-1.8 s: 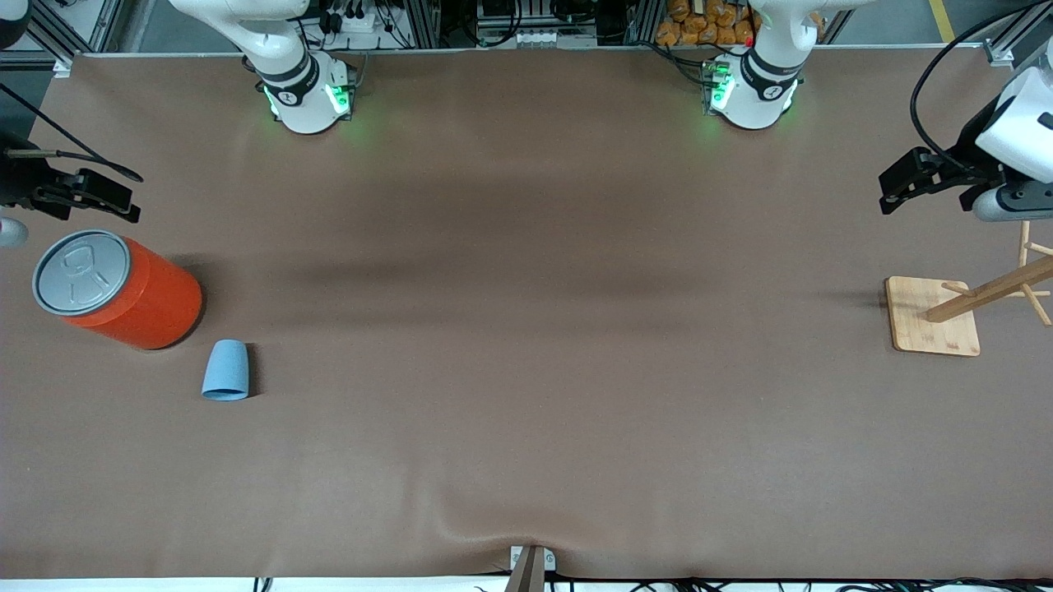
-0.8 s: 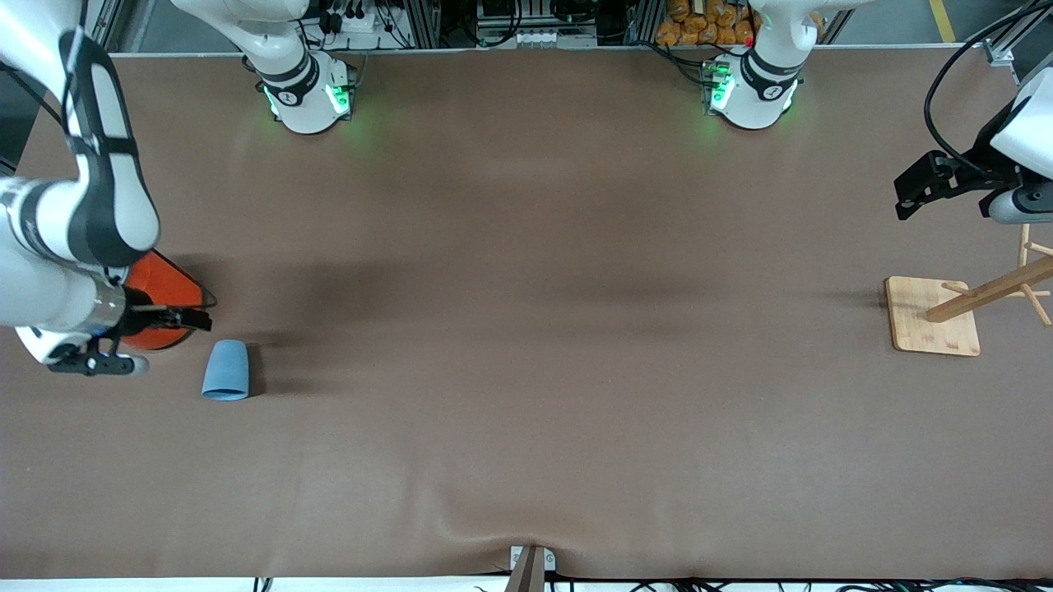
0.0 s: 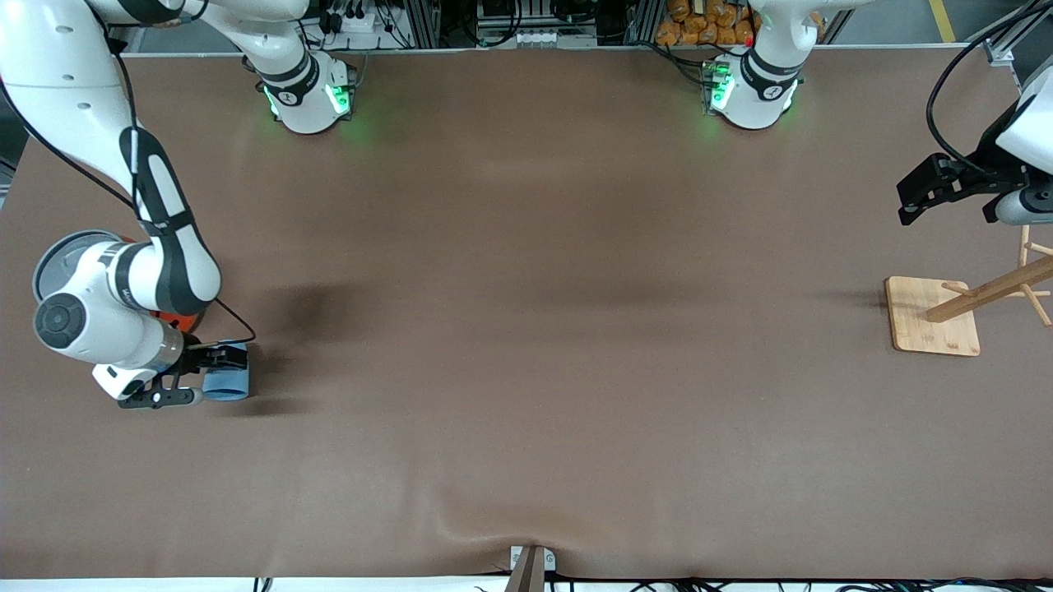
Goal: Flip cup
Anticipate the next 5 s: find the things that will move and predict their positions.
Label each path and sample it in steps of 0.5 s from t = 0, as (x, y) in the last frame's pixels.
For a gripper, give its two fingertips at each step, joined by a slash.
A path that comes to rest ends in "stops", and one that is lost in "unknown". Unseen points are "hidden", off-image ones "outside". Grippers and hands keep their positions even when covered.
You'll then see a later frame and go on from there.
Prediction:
light blue cup: (227, 370) (231, 371) (234, 380) (347, 355) (451, 323) (521, 293) (520, 317) stops
robot's left gripper: (904, 221)/(981, 217) (900, 221)/(976, 219) (894, 222)/(970, 220) (897, 221)/(974, 219) (906, 205)/(985, 203) (896, 206)/(973, 205) (851, 216)/(919, 219) (711, 265)/(754, 266) (631, 274)/(669, 273) (579, 276)/(614, 272) (560, 275)/(591, 273)
robot's right gripper: (199, 368)/(242, 365) (210, 372)/(250, 369) (214, 384)/(249, 370) (296, 391)/(319, 357) (469, 326)/(468, 291) (527, 307)/(521, 276) (519, 335)/(514, 295) (490, 308)/(499, 263) (388, 310)/(428, 274) (186, 314)/(245, 298) (117, 266)/(181, 256)

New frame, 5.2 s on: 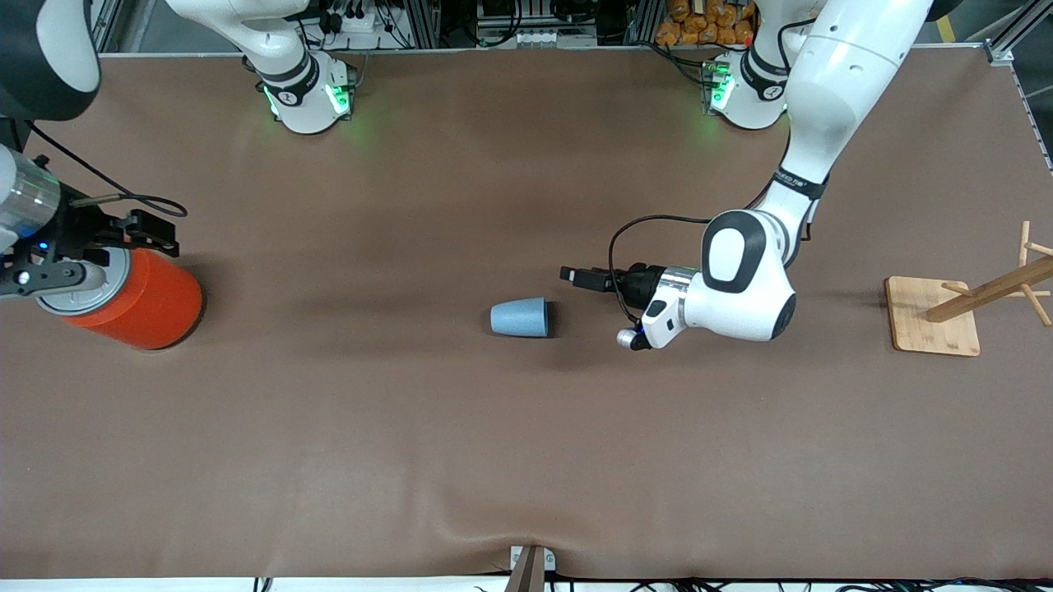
robot's left gripper: (560, 273)/(589, 272) (555, 273)/(578, 274) (540, 280)/(559, 281) (526, 288)/(543, 289) (524, 299)/(539, 298) (508, 302)/(518, 301) (522, 318)/(533, 317) (543, 336)/(554, 335) (528, 348)/(540, 350) (522, 355)/(536, 357) (517, 345)/(528, 347)
robot's right gripper: (110, 259)/(174, 251) (69, 228)/(136, 222) (53, 205)/(120, 205) (52, 201)/(120, 200) (56, 196)/(123, 196) (57, 195)/(124, 195) (73, 196)/(136, 194) stops

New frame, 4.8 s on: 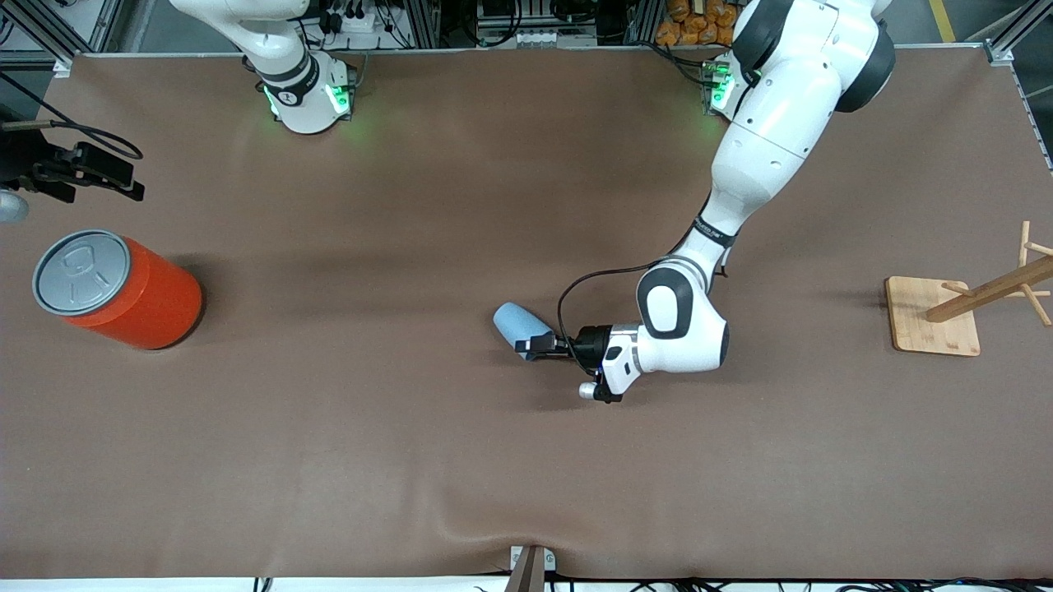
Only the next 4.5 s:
light blue cup: (523, 331) (541, 331) (600, 353) (693, 362) (788, 370) (812, 370) (798, 363) stops
robot's left gripper: (515, 348)/(528, 351) (533, 346)/(535, 347) (585, 366)/(587, 367) (717, 385)/(721, 386) (804, 383)/(808, 384) (793, 371)/(797, 372) (780, 373)/(792, 374) (770, 361)/(815, 366) (785, 347)/(836, 354) (816, 315)/(872, 324)

